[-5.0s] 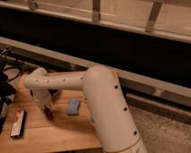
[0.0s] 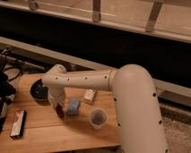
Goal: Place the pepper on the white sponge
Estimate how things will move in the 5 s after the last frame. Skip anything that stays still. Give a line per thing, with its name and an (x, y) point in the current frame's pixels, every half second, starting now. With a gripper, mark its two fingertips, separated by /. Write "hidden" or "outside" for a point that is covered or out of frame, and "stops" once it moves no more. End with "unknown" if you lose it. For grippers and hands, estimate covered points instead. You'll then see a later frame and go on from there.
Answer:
dark red pepper: (60, 111) (61, 110) (63, 109) (64, 109) (65, 108) (67, 107) (68, 106) (70, 105) (71, 105) (73, 104) (74, 103)
robot's right gripper: (59, 109)/(60, 109) (59, 109)/(60, 109) (61, 108)/(62, 107) (67, 102)/(68, 102) (66, 104)/(67, 103) (65, 104)/(67, 104) (66, 104)/(67, 104) (66, 105)/(67, 105) (66, 105)/(67, 105) (67, 104)/(68, 104) (74, 101)/(75, 101)

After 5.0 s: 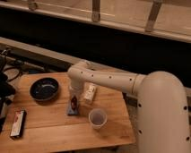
dark red pepper: (74, 103) (74, 104) (74, 104) (74, 105) (73, 105) (73, 106) (73, 106) (73, 107) (73, 107) stops
robot's right gripper: (74, 101)/(75, 101) (72, 102)/(73, 102) (72, 103)/(74, 103) (73, 104)/(75, 104) (74, 104)/(75, 104) (76, 105)/(77, 105) (76, 106)/(77, 106) (76, 106)/(78, 106) (71, 105)/(73, 105) (70, 104)/(71, 104) (72, 105)/(74, 105)

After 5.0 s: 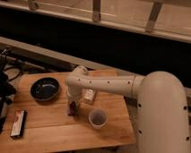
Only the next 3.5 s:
robot's right gripper: (72, 105)/(74, 105) (77, 106)/(78, 106) (77, 107)/(78, 107) (74, 104)/(75, 104) (72, 103)/(73, 102) (73, 103)/(75, 103) (71, 105)/(78, 104) (64, 105)/(81, 103)

